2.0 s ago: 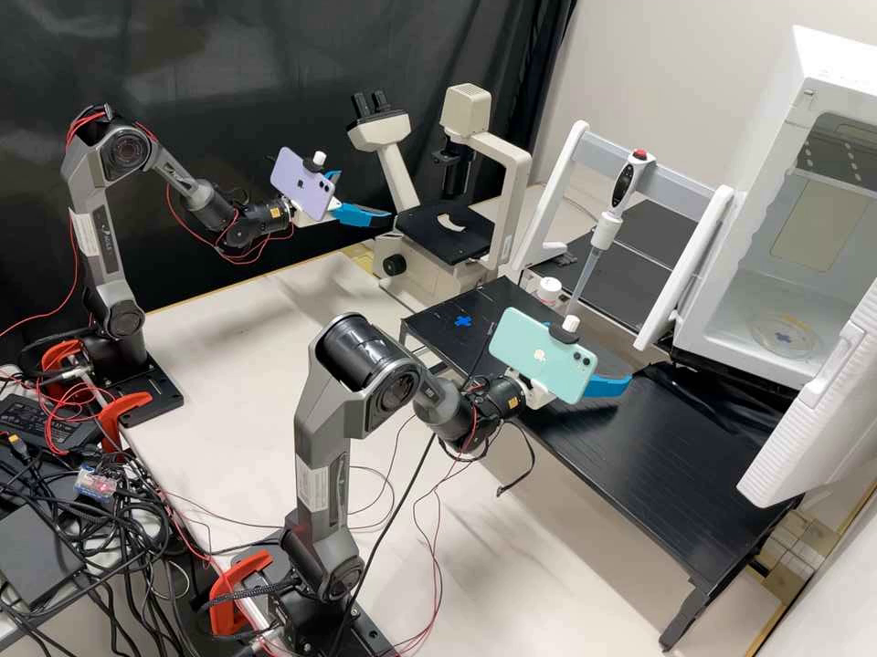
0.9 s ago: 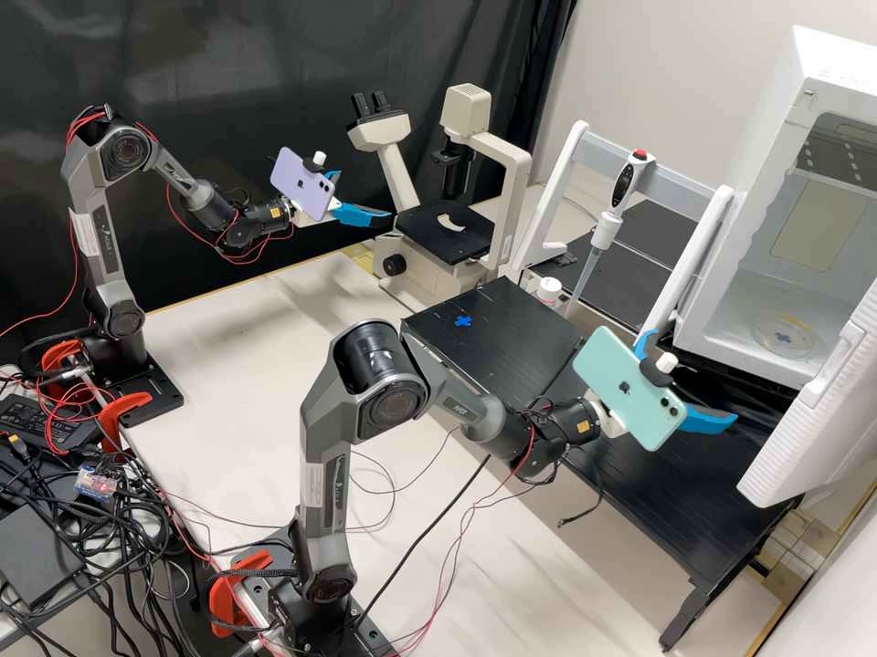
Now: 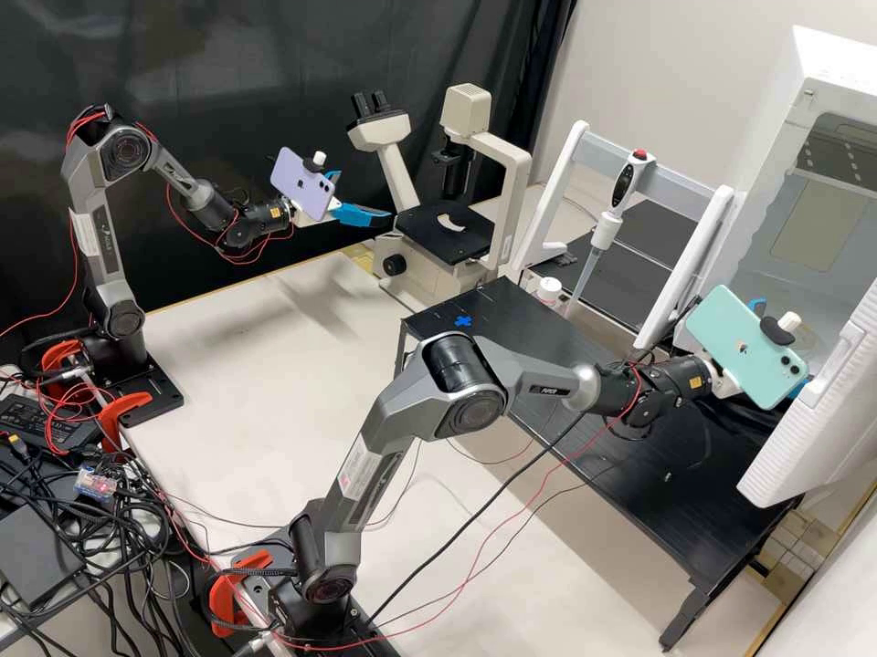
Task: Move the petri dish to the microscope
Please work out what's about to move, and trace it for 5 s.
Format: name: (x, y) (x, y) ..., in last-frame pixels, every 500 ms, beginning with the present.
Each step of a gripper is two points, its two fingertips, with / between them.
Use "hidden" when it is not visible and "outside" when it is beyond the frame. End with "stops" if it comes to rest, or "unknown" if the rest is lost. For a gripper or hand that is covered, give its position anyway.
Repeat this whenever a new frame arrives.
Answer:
robot's right gripper: (845, 397)/(766, 308) (849, 371)/(764, 293) (843, 359)/(755, 288) (819, 376)/(734, 312) (828, 384)/(744, 319) (853, 374)/(764, 310) (842, 373)/(755, 311) (819, 352)/(773, 320) (817, 351)/(771, 320) (816, 354)/(770, 322) (809, 359)/(765, 326)

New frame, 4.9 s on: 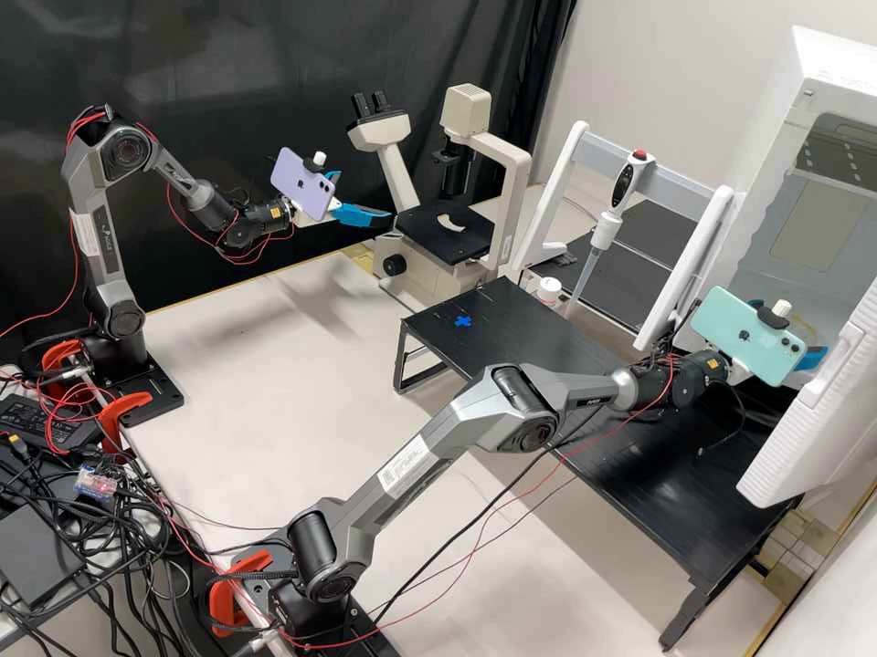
clear petri dish: (787, 333) (781, 338) (766, 353) (708, 328) (562, 270) (454, 230) hidden hidden hidden hidden hidden
robot's right gripper: (810, 359)/(766, 326) (806, 365)/(761, 331) (797, 373)/(750, 336) (746, 347)/(696, 310) (591, 276)/(539, 258) (487, 228)/(437, 225) (462, 221)/(416, 217) (471, 231)/(429, 224) (474, 237)/(434, 227) (476, 232)/(436, 222) (490, 236)/(415, 222)

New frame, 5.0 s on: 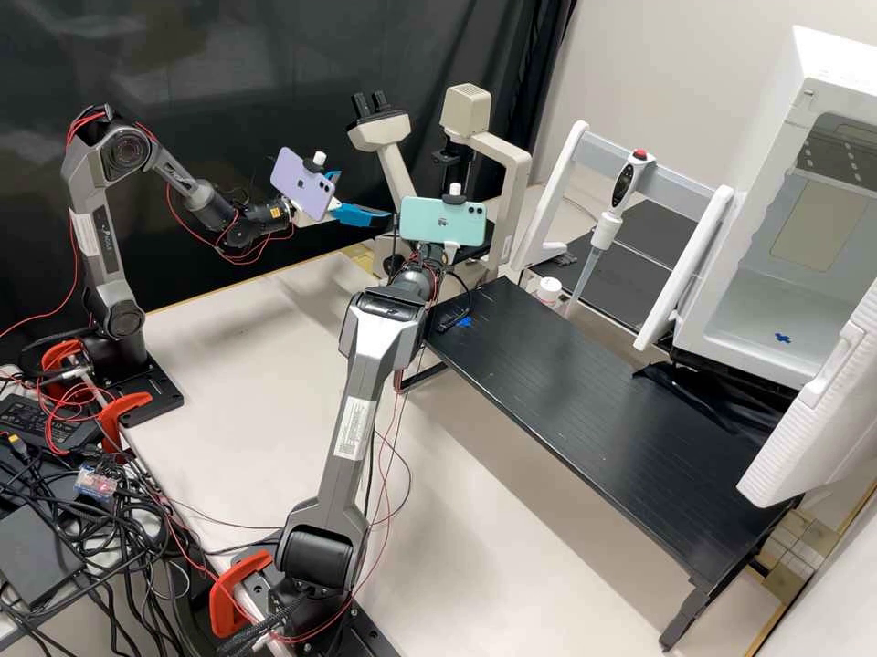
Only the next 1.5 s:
robot's right gripper: (490, 236)/(415, 222) (489, 239)/(413, 225) (480, 248)/(401, 235) (503, 246)/(414, 230)

